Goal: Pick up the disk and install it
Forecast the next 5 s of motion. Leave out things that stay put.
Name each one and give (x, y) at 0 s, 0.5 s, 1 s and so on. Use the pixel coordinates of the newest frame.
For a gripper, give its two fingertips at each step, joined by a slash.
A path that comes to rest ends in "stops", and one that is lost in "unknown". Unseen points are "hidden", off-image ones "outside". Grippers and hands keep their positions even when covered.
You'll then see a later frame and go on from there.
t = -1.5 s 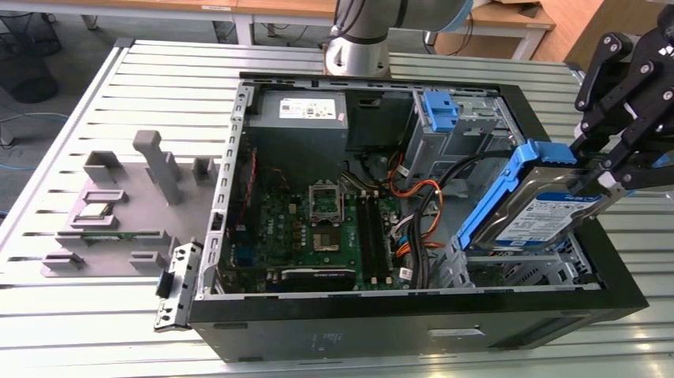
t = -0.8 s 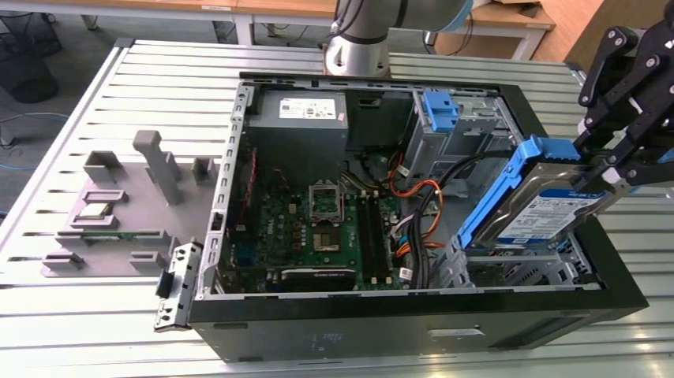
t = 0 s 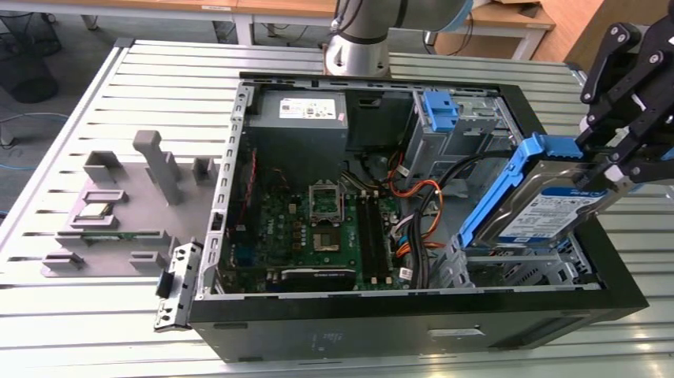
hard disk in blue caddy: (552, 196) (557, 190) (562, 183) (567, 176) (574, 168) (576, 167) (572, 171) (568, 176) (565, 179) (562, 183) (560, 186)
gripper: (574, 158)/(587, 182) (580, 151)/(593, 175) (588, 141)/(602, 165) (597, 130)/(612, 155) (607, 119)/(623, 143) (609, 116)/(626, 141) (605, 124)/(621, 148) (599, 131)/(614, 156) (594, 137)/(609, 161) (592, 139)/(607, 164) (589, 143)/(603, 168)

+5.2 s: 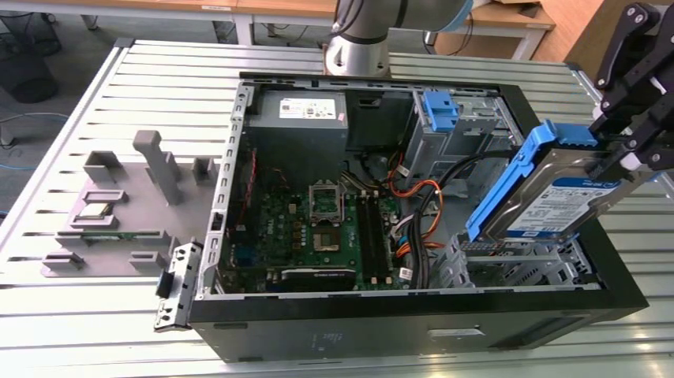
hard disk in blue caddy: (558, 188) (555, 192) (553, 195) (551, 197) (551, 198) (550, 199) (550, 200) stops
gripper: (586, 147)/(600, 171) (581, 153)/(594, 177) (578, 156)/(591, 180) (575, 160)/(588, 184) (574, 160)/(587, 184) (573, 162)/(586, 186) stops

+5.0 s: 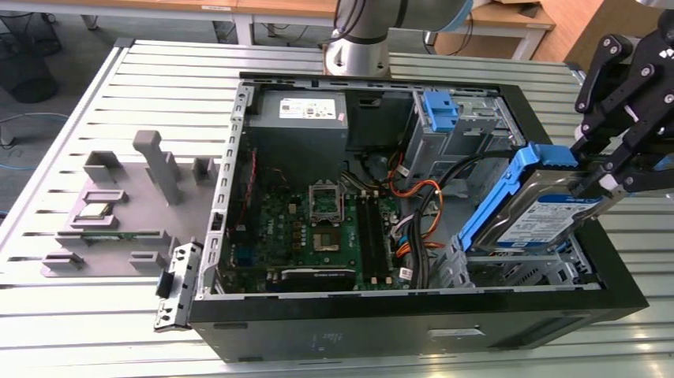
hard disk in blue caddy: (547, 204) (542, 208) (537, 214) (532, 219) (528, 224) (523, 229) (519, 233) (517, 235) (495, 262) (485, 273) (485, 273)
gripper: (570, 165)/(583, 189) (567, 169)/(579, 193) (561, 176)/(573, 199) (556, 182)/(567, 206) (551, 188)/(562, 211) (546, 194)/(556, 217) (542, 200)/(551, 222) (541, 200)/(551, 223) (540, 197)/(553, 226) (539, 199)/(551, 228) (534, 204)/(546, 232)

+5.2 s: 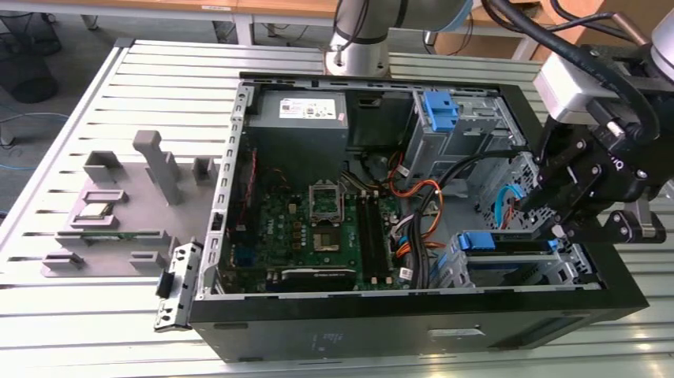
gripper: (533, 206)/(545, 234) (531, 209)/(542, 237) (529, 211)/(540, 239) (528, 212)/(539, 240) (528, 212)/(539, 240) (528, 212)/(539, 240) (530, 209)/(542, 237) (531, 208)/(542, 236) (528, 203)/(539, 231) (524, 197)/(535, 224) (521, 191)/(531, 217)

